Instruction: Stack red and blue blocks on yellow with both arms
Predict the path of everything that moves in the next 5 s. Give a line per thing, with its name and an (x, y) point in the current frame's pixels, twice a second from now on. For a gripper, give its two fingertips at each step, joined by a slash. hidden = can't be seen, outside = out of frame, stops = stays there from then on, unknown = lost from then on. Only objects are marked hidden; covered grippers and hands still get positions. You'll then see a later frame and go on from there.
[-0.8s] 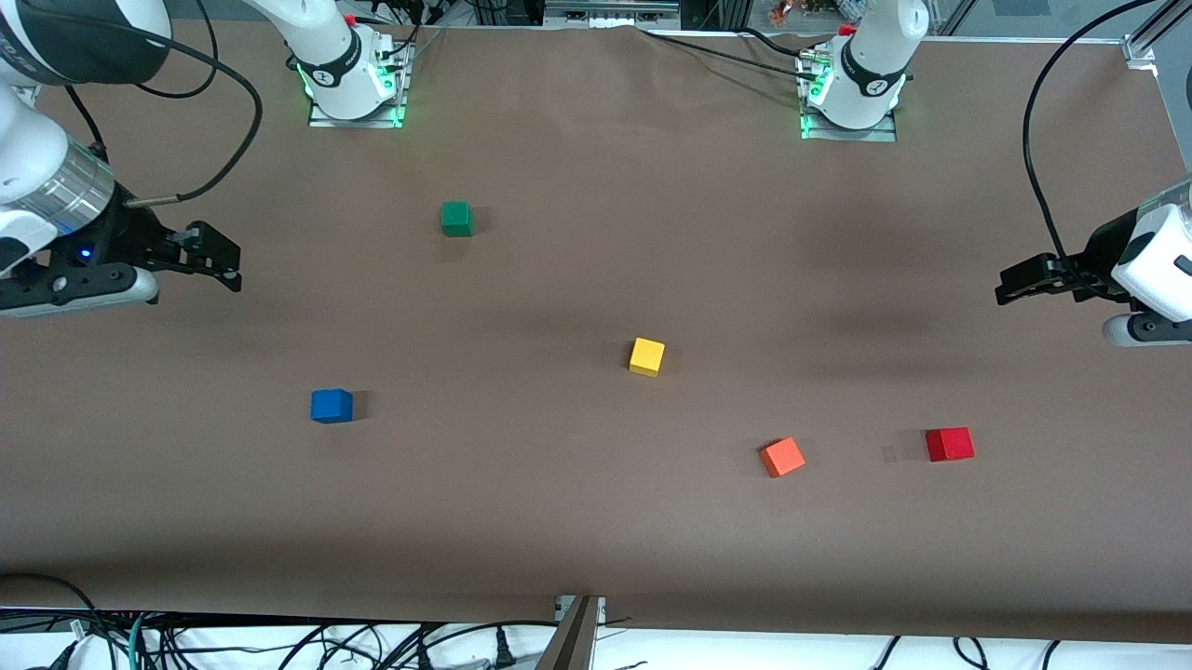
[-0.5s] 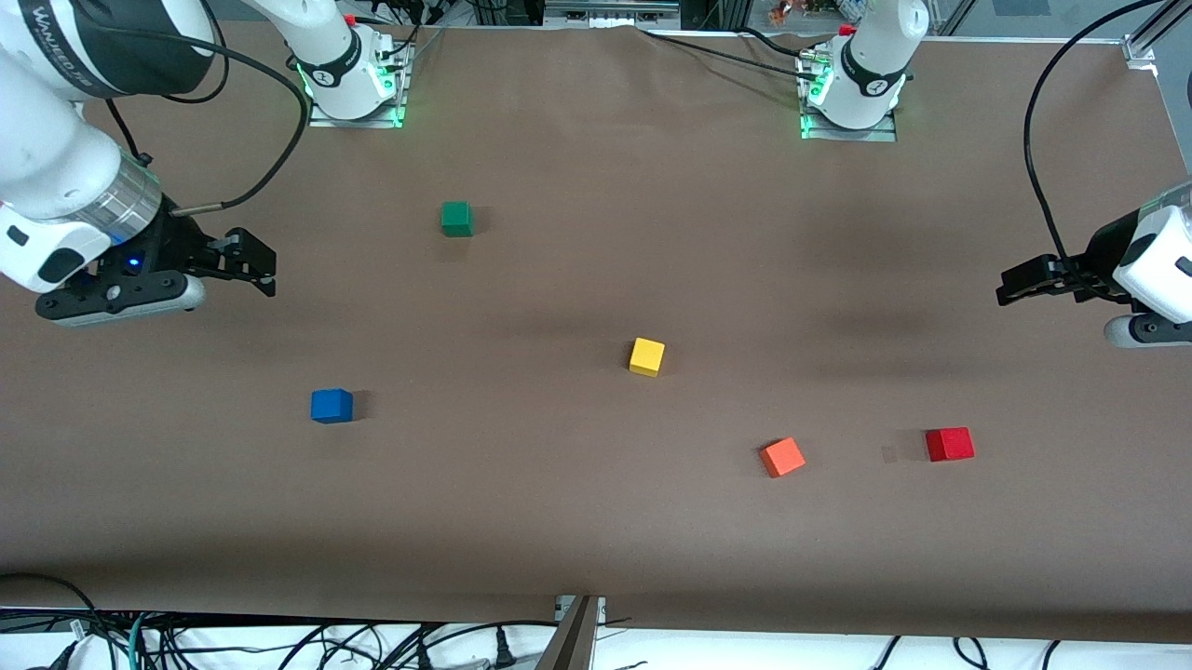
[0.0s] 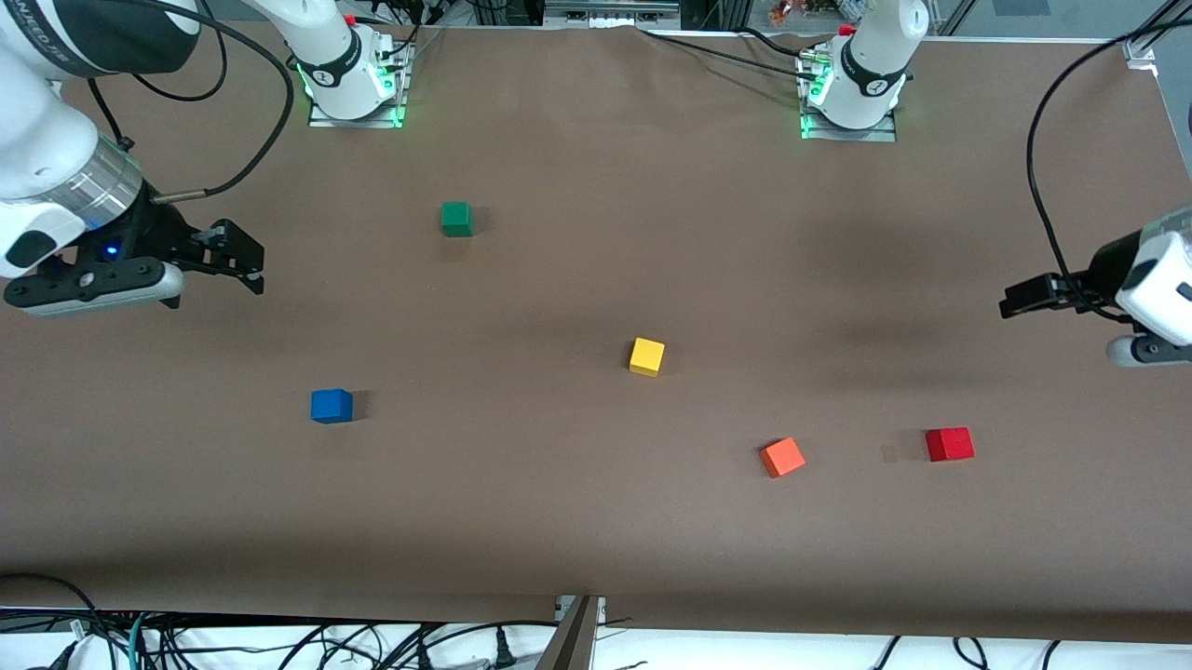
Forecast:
red block: (950, 445) (950, 445) (950, 445) (950, 445) (949, 445) (887, 445) (778, 433) (707, 395) (652, 364) stops
blue block: (331, 406) (331, 406) (331, 406) (331, 406) (331, 406) (331, 404) (327, 400) (307, 390) (290, 380) (314, 370) (351, 361)
robot's left gripper: (1004, 311)/(1072, 306) (968, 394)/(1026, 387) (939, 437)/(991, 431) (936, 443)/(985, 438) (935, 443)/(970, 440) (912, 454)/(942, 453) (752, 422)/(785, 426) (651, 368)/(682, 378) (639, 357)/(668, 367) (642, 349)/(671, 359) (640, 344)/(668, 355)
robot's right gripper: (178, 303)/(255, 291) (171, 303)/(245, 295) (211, 350)/(274, 344) (278, 393)/(331, 389) (295, 404)/(344, 400) (311, 417)/(349, 414) (314, 414)/(343, 412) (292, 403)/(325, 400) (279, 396)/(313, 392) (299, 383)/(334, 382) (335, 375)/(370, 377)

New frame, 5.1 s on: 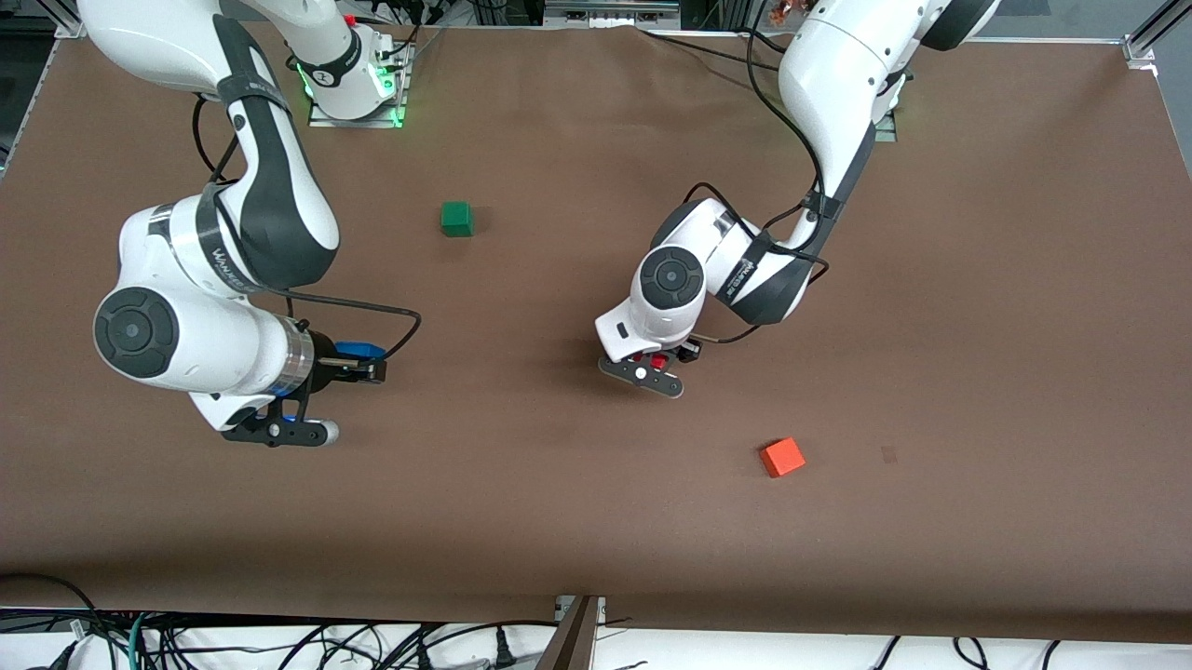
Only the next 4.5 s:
blue block: (358, 359) (379, 356) (446, 359) (581, 350) (636, 342) (648, 339) stops
robot's left gripper: (639, 344)/(667, 354) (626, 338)/(672, 352) (687, 366)/(747, 374) (889, 386)/(960, 376) (1012, 365)/(1082, 346) (1035, 337)/(1106, 323) (1025, 291)/(1096, 279) (1009, 284)/(1079, 273) stops
robot's right gripper: (341, 373)/(375, 376) (359, 369)/(393, 374) (428, 373)/(461, 381) (573, 355)/(604, 365) (622, 347)/(652, 353) (630, 346)/(660, 352) (629, 346)/(661, 353) (619, 346)/(670, 357) (567, 357)/(621, 374) (420, 340)/(479, 361)

